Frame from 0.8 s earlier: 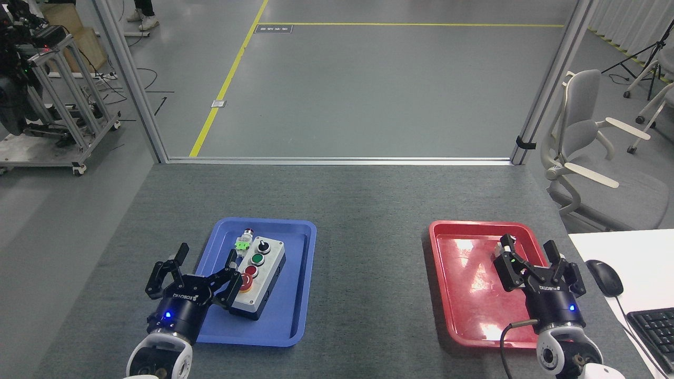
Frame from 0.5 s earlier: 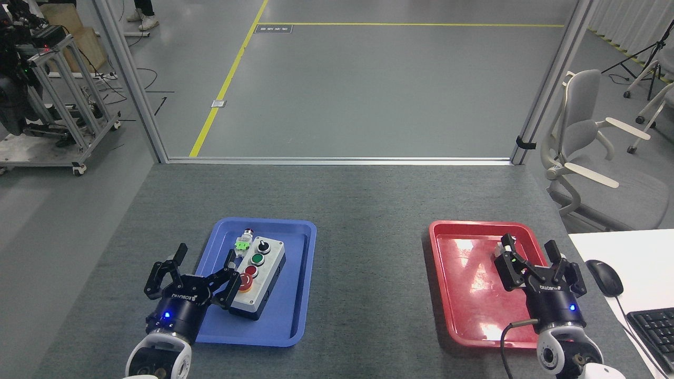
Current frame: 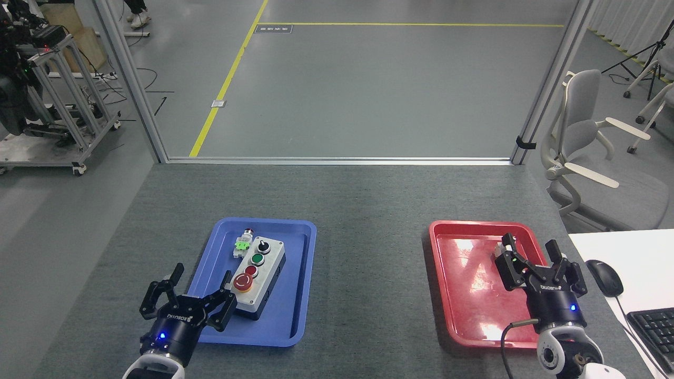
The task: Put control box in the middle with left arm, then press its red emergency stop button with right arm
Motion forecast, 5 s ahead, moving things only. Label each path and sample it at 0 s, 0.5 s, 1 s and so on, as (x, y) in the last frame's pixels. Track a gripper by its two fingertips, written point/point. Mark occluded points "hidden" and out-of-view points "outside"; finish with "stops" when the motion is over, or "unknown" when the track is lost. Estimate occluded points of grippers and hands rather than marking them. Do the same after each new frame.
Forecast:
grey control box with buttons: (256, 277) (256, 277) (256, 277) (256, 277) (256, 277) (255, 275) (259, 267) (320, 258) (389, 278) (383, 289) (380, 291)
robot's left gripper: (181, 264)/(226, 269) (199, 269)/(242, 277) (221, 279)/(261, 288) (219, 285)/(258, 293) (221, 286)/(259, 293) (228, 283)/(264, 288) (249, 276)/(250, 277) (311, 257)/(311, 257) (382, 282)/(382, 282) (374, 289)/(380, 292) (353, 281)/(388, 301)

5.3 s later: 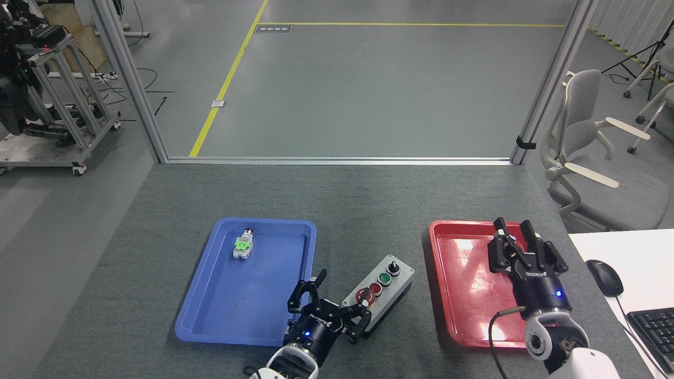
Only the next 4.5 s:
robot's left gripper: (326, 269)/(365, 285) (210, 272)/(253, 272) (173, 269)/(218, 264) (168, 271)/(213, 265) (170, 271)/(214, 266) (170, 272)/(215, 267) (171, 271)/(216, 267) (172, 272)/(216, 267) (175, 269)/(220, 265) (186, 264)/(229, 261)
robot's right gripper: (515, 218)/(503, 218) (407, 238)/(407, 238) (375, 273)/(375, 273) (366, 281)/(366, 281) (366, 289)/(366, 289) (364, 292)/(364, 292) (420, 210)/(391, 218) (536, 256)/(502, 253) (546, 270)/(509, 265) (549, 264)/(508, 260)

